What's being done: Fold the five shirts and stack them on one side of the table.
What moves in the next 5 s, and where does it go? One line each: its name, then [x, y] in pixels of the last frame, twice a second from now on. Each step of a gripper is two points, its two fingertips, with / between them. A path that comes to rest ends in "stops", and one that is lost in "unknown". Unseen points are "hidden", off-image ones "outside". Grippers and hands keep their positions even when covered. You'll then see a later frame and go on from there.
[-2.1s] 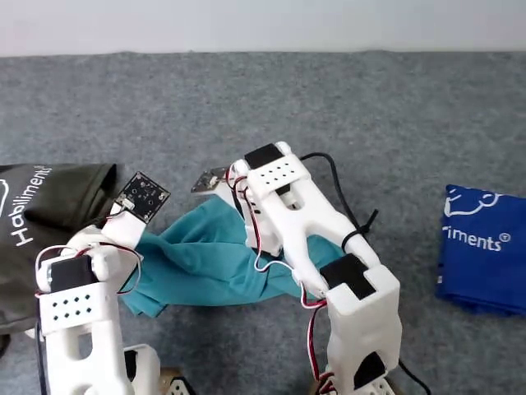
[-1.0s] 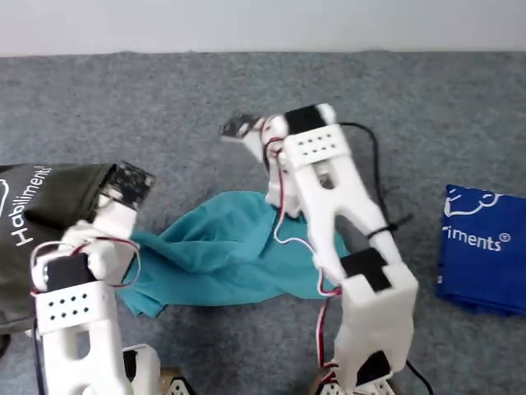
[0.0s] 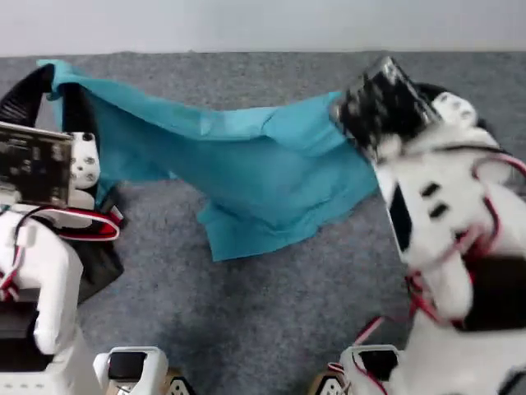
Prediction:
teal t-shirt: [230, 160] [268, 195] [272, 231] [269, 237] [260, 230] [263, 223] [265, 196] [266, 169] [266, 172] [266, 195] [267, 207]
left gripper: [51, 67]/[69, 79] [30, 114]/[49, 127] [5, 162]/[10, 176] [20, 158]/[38, 170] [96, 131]/[108, 141] [133, 119]/[142, 129] [138, 83]/[147, 92] [144, 46]/[152, 54] [147, 75]/[155, 81] [145, 135]/[152, 140] [144, 167]/[150, 168]
right gripper: [411, 84]/[398, 95] [503, 107]/[477, 129] [524, 166]/[519, 184] [509, 149]/[506, 166] [433, 99]/[421, 117] [405, 82]/[397, 96] [400, 48]/[391, 59] [395, 14]/[386, 23] [387, 39]/[378, 49] [379, 117]/[371, 123] [378, 173]/[368, 179]

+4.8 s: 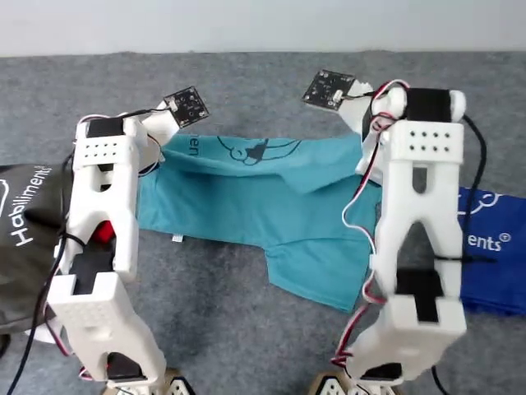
teal t-shirt: [267, 204] [267, 211] [267, 217] [266, 220] [265, 220] [265, 220] [267, 217] stops
left gripper: [145, 158]/[152, 162] [144, 180]/[147, 177] [143, 203]/[141, 192] [131, 199]/[125, 187] [114, 181]/[103, 172] [110, 182]/[94, 176] [109, 183]/[93, 178] [111, 181]/[95, 176] [114, 179]/[98, 175] [116, 177]/[101, 173] [188, 213]/[179, 203]
right gripper: [378, 150]/[370, 156] [377, 207]/[366, 215] [377, 265]/[363, 274] [376, 268]/[360, 280] [373, 231]/[353, 244] [365, 190]/[344, 199] [354, 175]/[342, 180] [362, 171]/[350, 175] [374, 168]/[361, 172] [386, 165]/[371, 169] outside

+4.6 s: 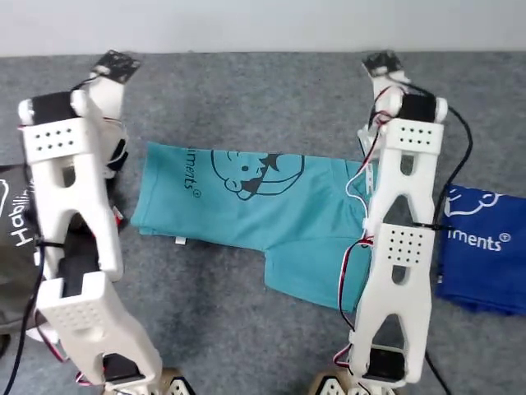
teal t-shirt: [269, 214] [269, 214] [269, 214] [269, 213] [269, 212] [264, 204] [261, 200] stops
left gripper: [117, 176]/[101, 173] [206, 222]/[199, 211] [295, 269]/[296, 249] [317, 283]/[320, 267] [323, 289]/[324, 279] [326, 249]/[327, 241] [316, 233]/[316, 224] [305, 215]/[303, 204] [300, 202]/[294, 188] [312, 212]/[309, 197] [279, 222]/[275, 208]

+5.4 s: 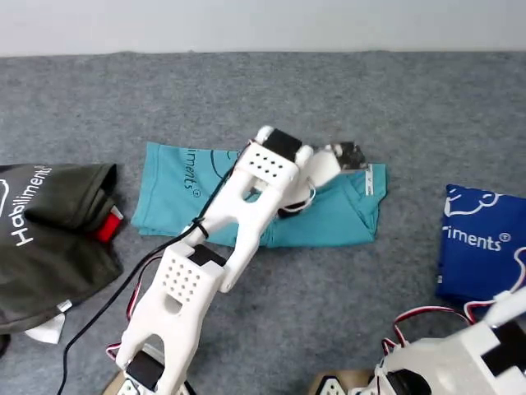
teal t-shirt: [260, 198] [260, 198] [260, 198] [260, 198] [256, 197] [256, 196] [267, 196] [296, 196] [307, 197] [308, 203] [308, 207]
left gripper: [282, 216]/[278, 202] [233, 207]/[219, 197] [184, 199]/[160, 193] [167, 200]/[139, 195] [159, 198]/[143, 195] [162, 189]/[154, 186] [193, 179]/[186, 174] [271, 186]/[264, 179] [312, 200]/[306, 192] [330, 210]/[320, 198] [304, 199]/[291, 186]

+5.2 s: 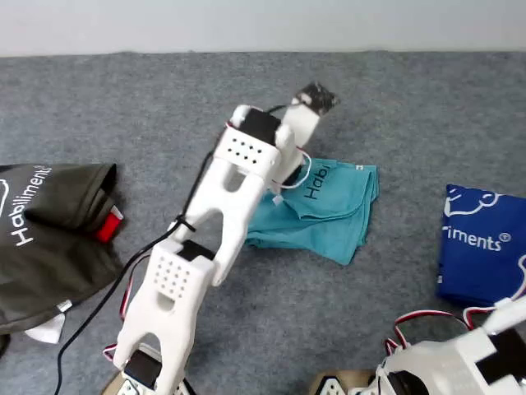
left gripper: [284, 189]/[270, 178] [329, 252]/[322, 237] [309, 235]/[300, 220] [186, 181]/[167, 173] [79, 232]/[58, 232] [63, 234]/[43, 237] stops
right gripper: outside outside outside [456, 221]/[433, 217] [363, 186]/[340, 186] [372, 177]/[348, 174] [373, 184]/[350, 183] [373, 184]/[350, 183] [360, 185]/[350, 183] [372, 168]/[363, 167] [381, 161]/[368, 163]

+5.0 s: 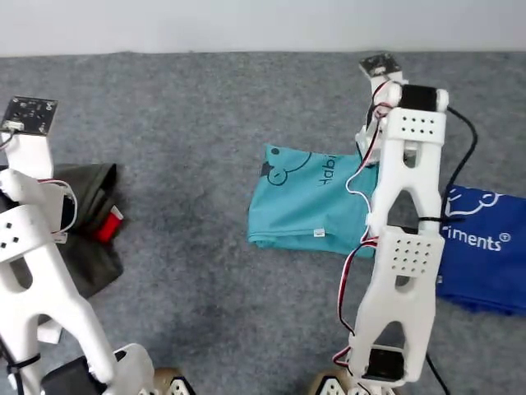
teal t-shirt: [316, 202] [316, 202] [316, 202] [316, 204] [317, 204] [318, 205] [320, 210] [324, 217] [333, 218] [358, 199] [352, 190]
right gripper: [381, 161]/[368, 163] [338, 184]/[325, 186] [355, 242]/[346, 244] [349, 245]/[340, 247] [351, 233]/[337, 234] [357, 210]/[337, 210] [359, 210]/[339, 210] [357, 220]/[344, 220] [364, 218]/[355, 220] [394, 178]/[384, 182] [390, 158]/[374, 167]

